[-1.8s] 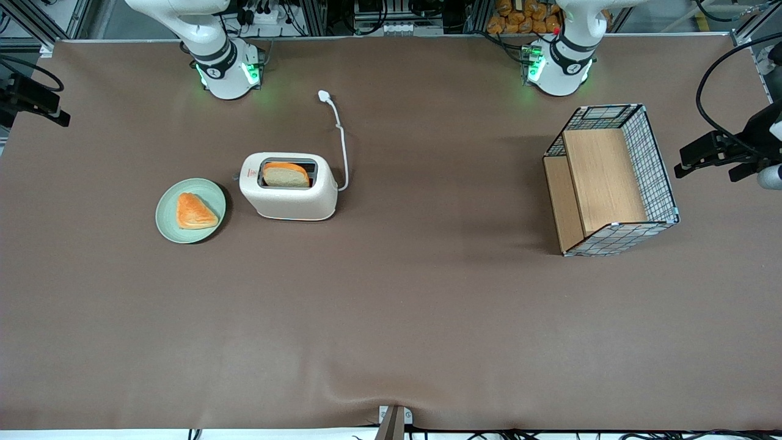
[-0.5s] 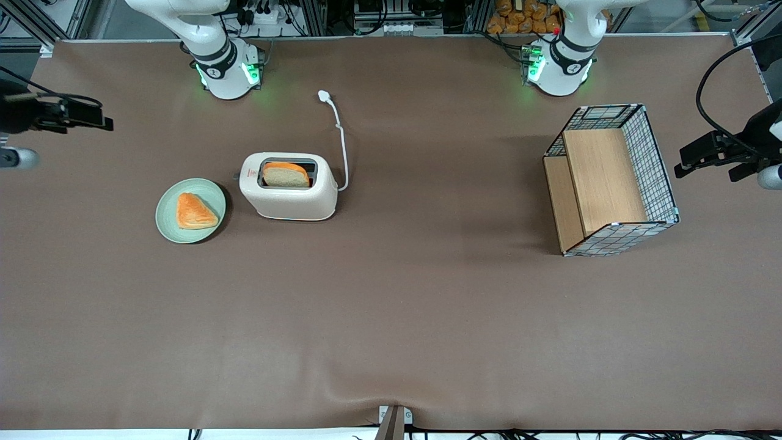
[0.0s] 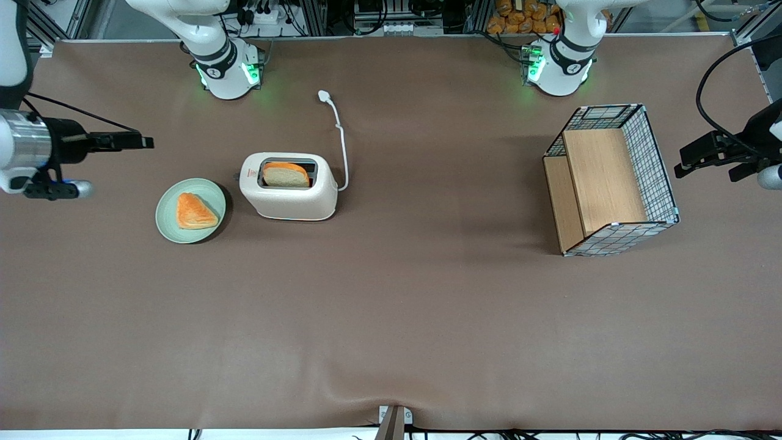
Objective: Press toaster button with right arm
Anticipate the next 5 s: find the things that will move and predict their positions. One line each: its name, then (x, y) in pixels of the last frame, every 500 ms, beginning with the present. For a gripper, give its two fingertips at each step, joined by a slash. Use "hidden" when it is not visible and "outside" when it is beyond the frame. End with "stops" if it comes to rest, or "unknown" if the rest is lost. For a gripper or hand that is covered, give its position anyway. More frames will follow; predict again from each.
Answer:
gripper: (119, 144)/(152, 142) (157, 154)/(184, 154) (191, 155)/(210, 155) (212, 156)/(213, 156) (225, 164)/(225, 164) (228, 165)/(228, 165) (232, 169)/(232, 169) (235, 172)/(235, 172) (236, 173)/(236, 173) stops

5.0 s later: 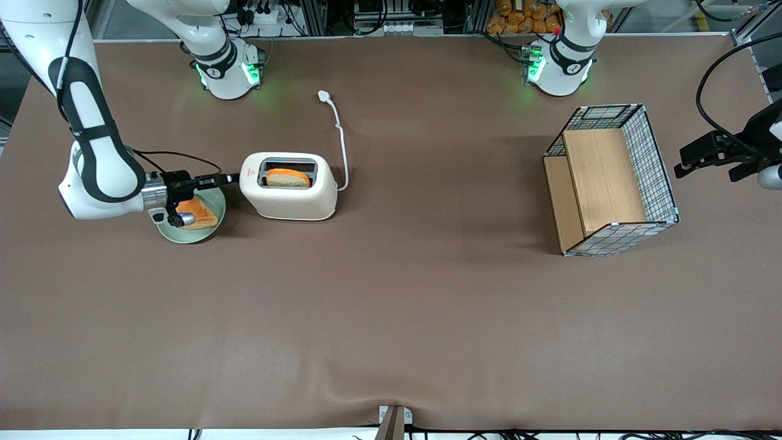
gripper: (240, 176)/(240, 176) (243, 179)/(243, 179) (243, 180)/(243, 180) (242, 180)/(243, 180) (218, 197)/(224, 194) (175, 212)/(191, 203) (130, 217)/(158, 205) (68, 207)/(110, 195) (41, 163)/(87, 157) (34, 144)/(80, 143) (29, 144)/(76, 147)

